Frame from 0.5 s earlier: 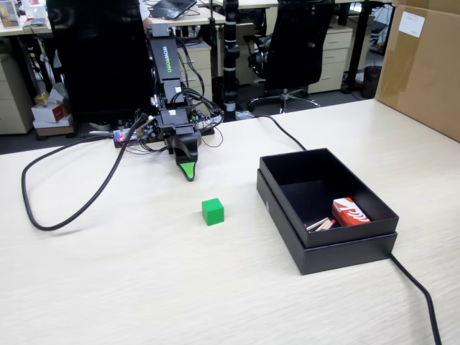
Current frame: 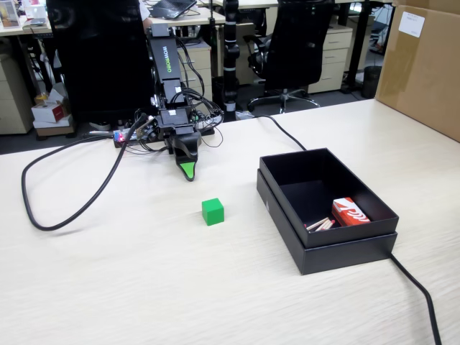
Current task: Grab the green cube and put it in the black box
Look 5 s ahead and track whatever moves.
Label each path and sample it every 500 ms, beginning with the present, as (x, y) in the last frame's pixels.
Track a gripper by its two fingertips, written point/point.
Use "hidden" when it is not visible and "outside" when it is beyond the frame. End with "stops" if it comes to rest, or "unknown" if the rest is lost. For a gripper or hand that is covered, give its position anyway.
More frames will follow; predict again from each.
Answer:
green cube: (213, 212) (213, 212) (213, 212) (213, 212) (213, 212) (213, 212) (213, 212) (211, 211) (243, 157) (303, 162) (297, 185)
black robot gripper: (191, 180)/(195, 160) (191, 180)/(195, 160) (190, 180)/(195, 160) (190, 180)/(195, 160) (188, 169)/(196, 167) (198, 193)/(211, 203) (206, 211)/(218, 223) (208, 215)/(212, 224) (236, 164)/(248, 167) (298, 167)/(314, 169) (291, 188)/(305, 191)

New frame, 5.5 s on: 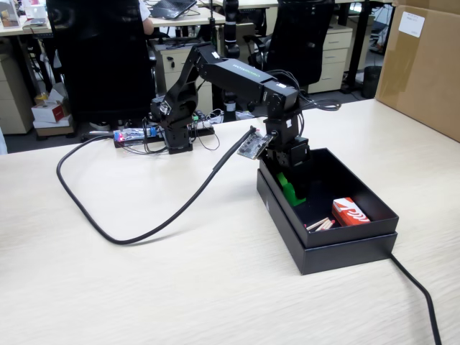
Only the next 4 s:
black robot gripper: (287, 191)/(303, 198) (287, 166)/(315, 160) (218, 147)/(229, 132) (190, 164)/(197, 151) (186, 175)/(192, 163) (184, 181)/(191, 162) stops

